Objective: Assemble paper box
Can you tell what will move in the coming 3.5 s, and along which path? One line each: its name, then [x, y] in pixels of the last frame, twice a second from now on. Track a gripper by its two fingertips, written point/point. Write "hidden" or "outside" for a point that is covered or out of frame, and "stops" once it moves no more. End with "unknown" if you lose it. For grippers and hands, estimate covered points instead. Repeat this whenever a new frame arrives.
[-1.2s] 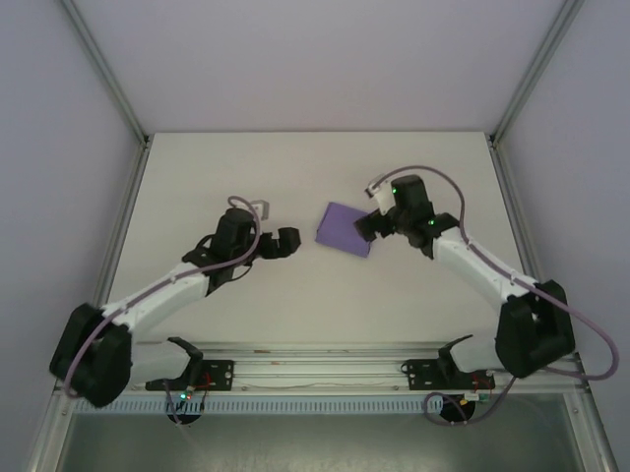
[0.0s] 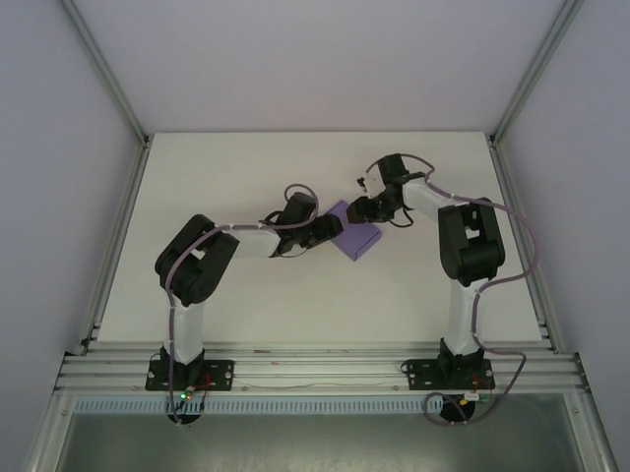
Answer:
robot's left gripper: [329, 234]/[344, 228] [336, 223]/[336, 223] [332, 226]/[340, 221] [321, 240]/[346, 230] [235, 201]/[269, 191] [172, 233]/[208, 224] [180, 220]/[213, 216] [181, 216]/[216, 212]
robot's right gripper: [345, 221]/[356, 217] [345, 214]/[354, 209] [340, 214]/[355, 208] [333, 208]/[357, 196] [378, 183]/[411, 171] [425, 228]/[460, 230] [426, 216]/[460, 219] [426, 215]/[460, 219]

